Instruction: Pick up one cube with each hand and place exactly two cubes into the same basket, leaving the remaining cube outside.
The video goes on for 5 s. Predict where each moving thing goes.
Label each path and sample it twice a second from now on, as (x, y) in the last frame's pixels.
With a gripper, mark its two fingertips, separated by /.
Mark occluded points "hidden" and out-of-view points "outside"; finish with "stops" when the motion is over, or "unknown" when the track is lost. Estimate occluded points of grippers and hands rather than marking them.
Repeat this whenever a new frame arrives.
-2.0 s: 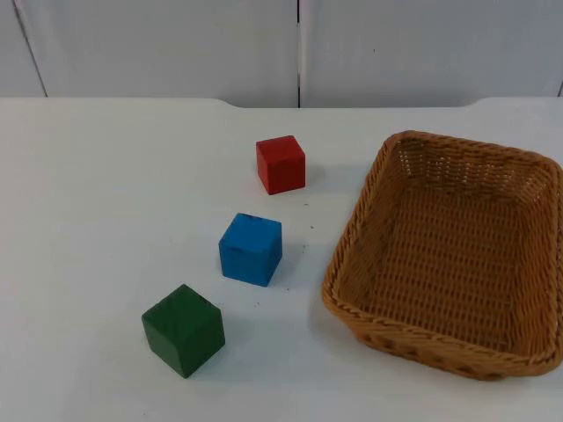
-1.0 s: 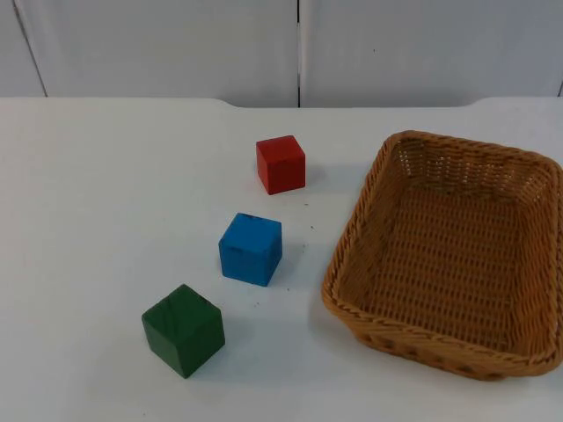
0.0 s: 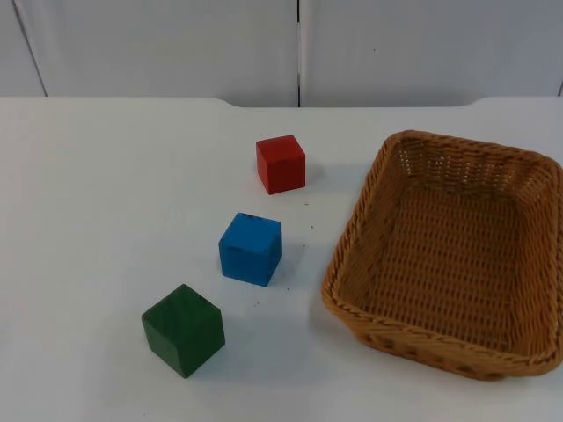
robot's left gripper: outside outside outside/(9, 201) outside/(54, 204) (33, 197)/(111, 221) (88, 244)/(161, 286) (112, 261)/(181, 303) (118, 279)/(184, 321) (125, 278)/(191, 321) (145, 291)/(207, 338) (147, 282)/(210, 328)
robot's right gripper: outside (518, 26)/outside (400, 17)/(470, 4) (309, 33)/(373, 18) (266, 80)/(325, 63) (250, 116)/(308, 103) (242, 114)/(301, 102) (243, 127)/(301, 115) (245, 154)/(300, 141) (244, 151)/(299, 139) (246, 161)/(301, 147)

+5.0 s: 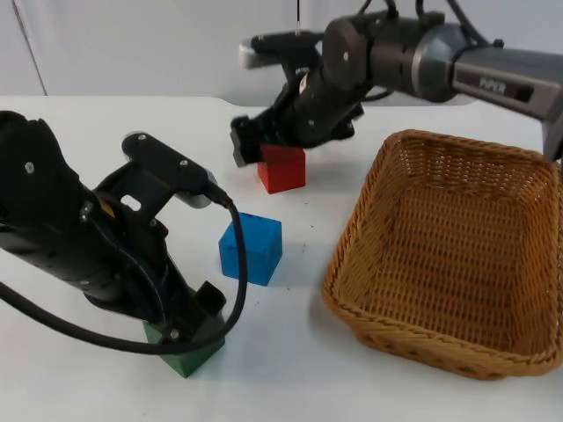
red cube: (281, 164) (281, 164) (285, 151) (301, 84) (339, 9) hidden hidden hidden (530, 21) (522, 53) (508, 105)
green cube: (183, 331) (183, 330) (179, 325) (171, 299) (167, 255) (177, 236) (222, 214) (263, 185) (306, 176) (355, 191) (396, 214)
robot's left gripper: (147, 282)/(210, 328) (145, 305)/(206, 352) (157, 317)/(192, 342) (155, 287)/(192, 311) (144, 249)/(185, 270) (145, 258)/(187, 278) (201, 200)/(243, 219) (230, 183)/(274, 204) (295, 154)/(341, 179) (328, 181)/(370, 204) (373, 200)/(415, 225)
robot's right gripper: (246, 161)/(301, 147) (248, 173)/(302, 158) (263, 163)/(292, 155) (274, 84)/(306, 75) (308, 23)/(343, 12) outside outside outside (499, 3)/outside (482, 88)/(520, 76) (475, 111)/(510, 99)

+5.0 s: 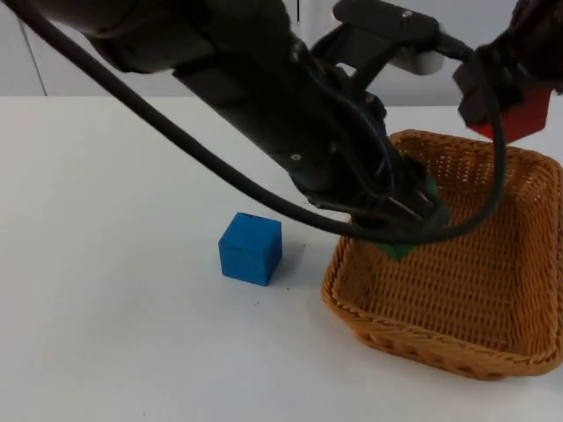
red cube: (508, 105) (495, 140) (481, 175) (474, 199) (474, 208) (475, 216) stops
green cube: (396, 214) (407, 241) (419, 269) (427, 286) (429, 287) stops
robot's left gripper: (373, 200)/(415, 225) (382, 223)/(422, 247) (391, 254)/(429, 280) (407, 276)/(444, 307) (400, 270)/(453, 313) (422, 200)/(491, 246) (455, 35)/(548, 81) outside/(524, 11) outside outside outside
robot's right gripper: (475, 111)/(510, 99) (452, 166)/(485, 153) (441, 194)/(473, 182) (440, 201)/(471, 189) (440, 202)/(472, 190) (459, 86)/(504, 72) outside outside outside outside outside

